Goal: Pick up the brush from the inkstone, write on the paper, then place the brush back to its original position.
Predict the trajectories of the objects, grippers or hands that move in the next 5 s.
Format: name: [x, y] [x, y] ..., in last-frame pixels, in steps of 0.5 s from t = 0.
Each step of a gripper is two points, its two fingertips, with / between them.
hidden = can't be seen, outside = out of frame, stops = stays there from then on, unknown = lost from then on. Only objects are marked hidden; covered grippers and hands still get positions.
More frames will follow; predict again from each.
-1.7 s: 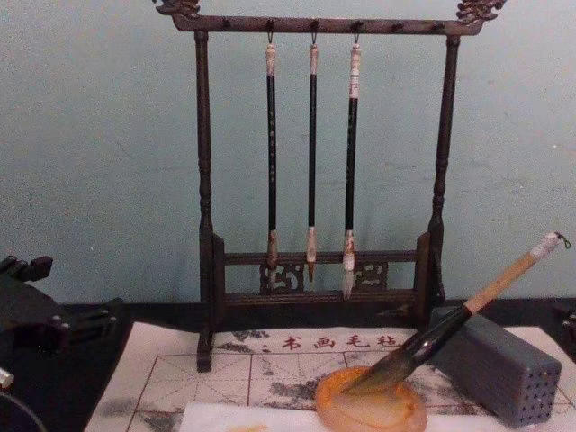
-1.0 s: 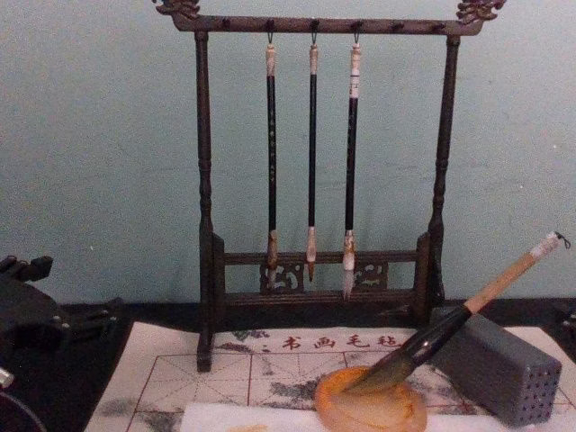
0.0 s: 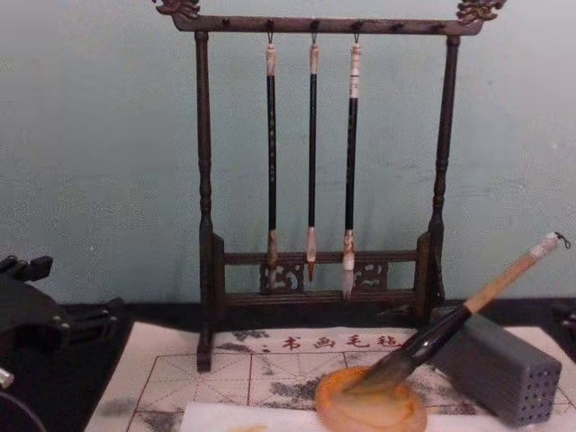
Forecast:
right gripper: [556, 317]/[574, 333] [556, 316]/[574, 332] [552, 310]/[574, 328] [538, 292]/[574, 316] [515, 271]/[566, 306] [497, 261]/[547, 303] [488, 255]/[537, 300] [478, 250]/[527, 296] [472, 249]/[520, 296] [469, 252]/[514, 297] [474, 257]/[507, 291]

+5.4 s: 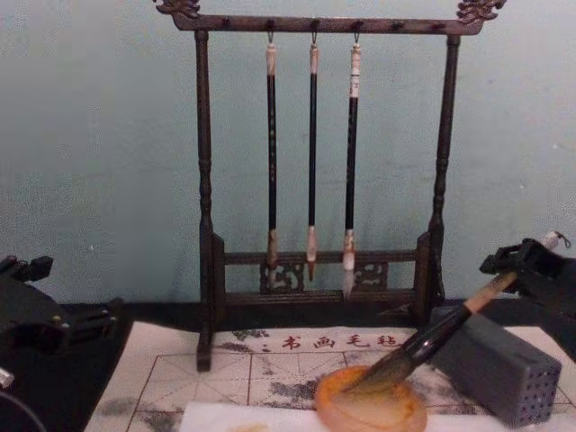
large calligraphy brush with wooden handle: [448, 322] [448, 321] [454, 311] [462, 293] [475, 266] [515, 268] [565, 288] hidden hidden hidden [574, 320]
right gripper: [483, 266]/[500, 280] [487, 269]/[498, 278] [488, 251]/[499, 260] [491, 224]/[501, 232] [496, 182]/[506, 189] [521, 171]/[531, 177] [565, 186]/[568, 192] outside outside outside [573, 221]/[574, 227]

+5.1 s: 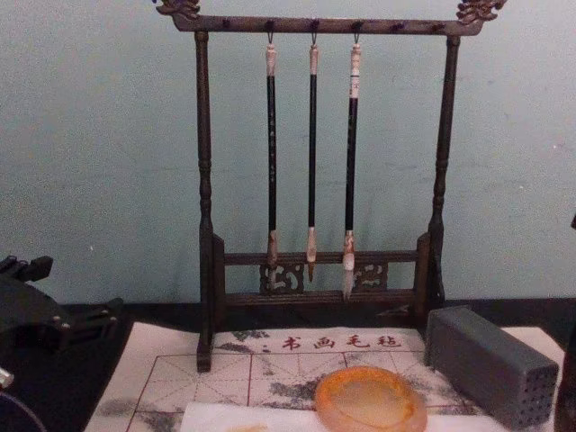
large calligraphy brush with wooden handle: [574, 320] [574, 320] [574, 322] [574, 325] [574, 329] hidden hidden hidden hidden [539, 262] [482, 255]
right gripper: [573, 221]/[574, 227] [574, 220]/[574, 226] outside [574, 228]/[574, 234] [573, 237]/[574, 242] outside outside outside outside [541, 154]/[551, 160] [492, 166]/[503, 173]

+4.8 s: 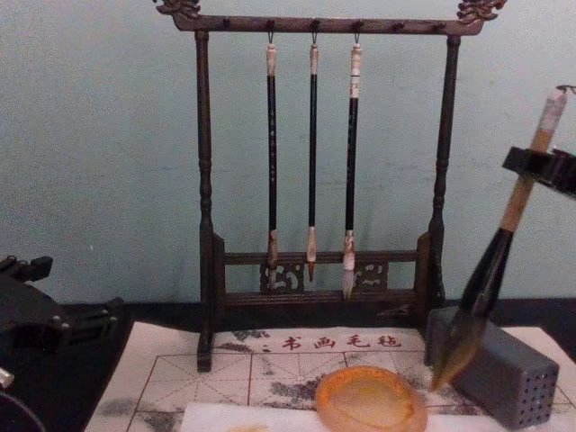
large calligraphy brush with wooden handle: [498, 251] [457, 262] [451, 277] [444, 292] [443, 300] [444, 306] [445, 311] [445, 314] [448, 320] [450, 324] [451, 325]
right gripper: [506, 159]/[517, 166] [472, 176]/[482, 185] [472, 202]/[484, 211] [473, 227]/[486, 238] [475, 239]/[487, 250] [476, 247]/[488, 258] [476, 253]/[491, 266] [471, 248]/[499, 275] [461, 237]/[509, 284] [456, 232]/[511, 287] [458, 236]/[513, 290]

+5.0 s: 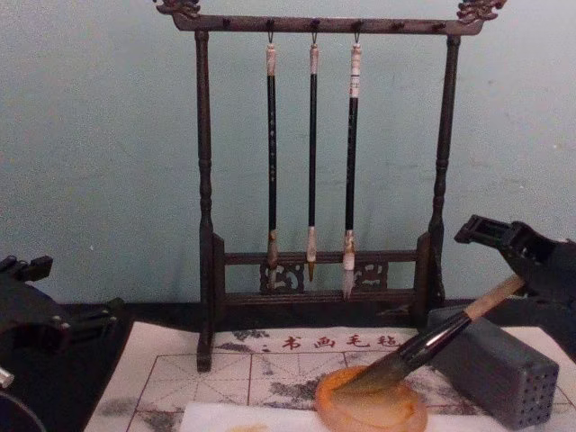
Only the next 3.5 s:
right gripper: [458, 236]/[513, 290] [459, 247]/[514, 300] [465, 254]/[520, 305] [485, 258]/[539, 307] [504, 276]/[556, 313] [489, 333]/[551, 334] [488, 369]/[556, 350] [488, 371]/[556, 351]

